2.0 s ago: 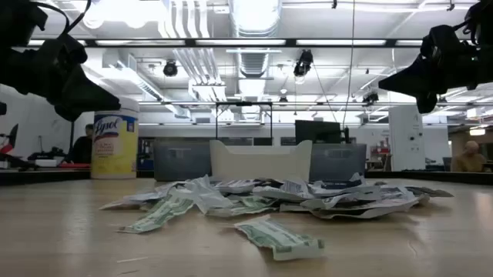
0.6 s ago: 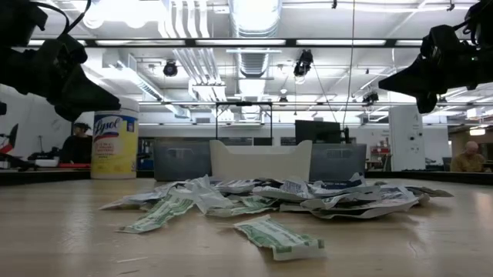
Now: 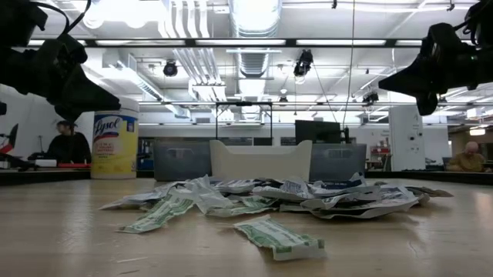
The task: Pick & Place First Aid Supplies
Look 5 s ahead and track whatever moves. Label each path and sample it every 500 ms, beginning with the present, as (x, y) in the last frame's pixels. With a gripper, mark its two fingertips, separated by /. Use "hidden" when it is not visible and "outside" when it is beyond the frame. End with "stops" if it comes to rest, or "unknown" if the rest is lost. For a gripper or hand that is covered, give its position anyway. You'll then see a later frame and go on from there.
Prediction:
robot's left gripper: (116, 107)/(115, 103) (116, 107)/(115, 103) (117, 104)/(117, 100) (118, 103)/(117, 99) (117, 105)/(117, 99) (120, 100)/(120, 94) stops
robot's right gripper: (378, 86)/(378, 86) (378, 85)/(378, 85) (383, 50)/(383, 50) (379, 87)/(379, 87) (364, 125)/(364, 125) (369, 144)/(369, 144) (374, 147)/(374, 147) (385, 159)/(384, 161) (396, 159)/(393, 168) (409, 173)/(403, 178) (370, 175)/(367, 180)

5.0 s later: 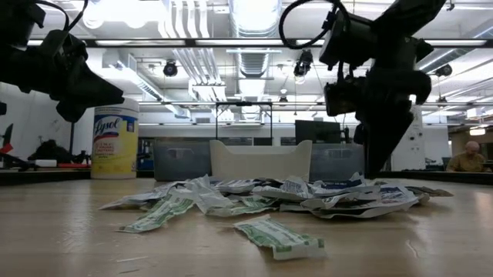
small white and blue packet: (373, 187) (373, 187) (372, 185) hidden hidden hidden (284, 64) (301, 74) (317, 120) hidden hidden
small white and blue packet: (420, 192) (420, 192) (418, 192) (415, 192) (411, 193) stops
robot's right gripper: (370, 175)/(367, 180) (369, 199)/(367, 200) (366, 200)/(366, 200) (345, 165)/(345, 165) (326, 85)/(326, 85) outside (272, 10)/(272, 10) (310, 72)/(310, 72) (323, 115)/(323, 115) (324, 154)/(324, 154) (324, 160)/(324, 160)

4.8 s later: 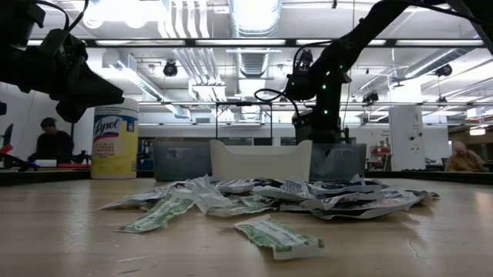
robot's right gripper: (323, 160)/(323, 160) (325, 161)/(326, 159) (325, 136)/(327, 134) (340, 96)/(341, 100) (355, 98)/(354, 102) (367, 140)/(364, 145) (372, 164)/(366, 172) (379, 188)/(373, 192) (375, 197)/(372, 197) (378, 197)/(378, 197) (379, 173)/(379, 173)

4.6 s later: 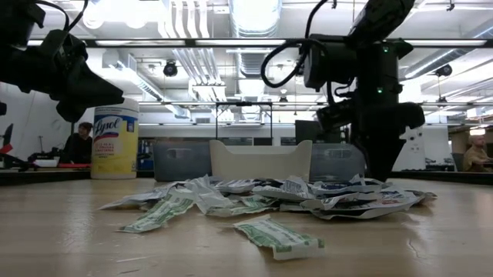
small white packet: (381, 187) (380, 186) (379, 186) (377, 185) (375, 170) (372, 154) hidden hidden hidden (316, 125) hidden
robot's right gripper: (380, 197)/(380, 197) (375, 164)/(375, 164) (372, 153)/(372, 153) (382, 178)/(380, 178) (388, 201)/(386, 199) (377, 157)/(377, 157) outside outside (305, 80)/(305, 80) (320, 124)/(320, 124) (327, 155)/(327, 155)

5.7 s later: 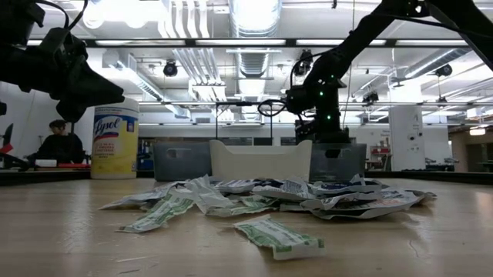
robot's right gripper: (330, 169)/(330, 169) (332, 157)/(331, 155) (320, 92)/(322, 95) (330, 40)/(331, 44) (348, 60)/(348, 64) (372, 102)/(369, 107) (392, 144)/(388, 147) (390, 149)/(386, 151) (388, 152)/(383, 154) (402, 170)/(391, 171) (394, 171)/(375, 173)

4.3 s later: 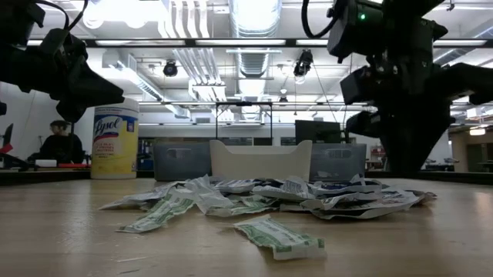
small white and blue packet: (407, 194) (407, 194) (407, 194) (406, 194) (405, 193) (404, 193) (405, 190) (413, 177) (370, 134) (316, 107) (315, 106)
robot's right gripper: (408, 177)/(398, 177) (392, 169)/(377, 170) (407, 184)/(387, 183) (405, 181)/(385, 180) (409, 188)/(388, 187) (410, 203)/(390, 200) (401, 199)/(394, 198) (411, 185)/(411, 185) (360, 125)/(360, 125) (320, 107)/(320, 107) (317, 104)/(317, 104)

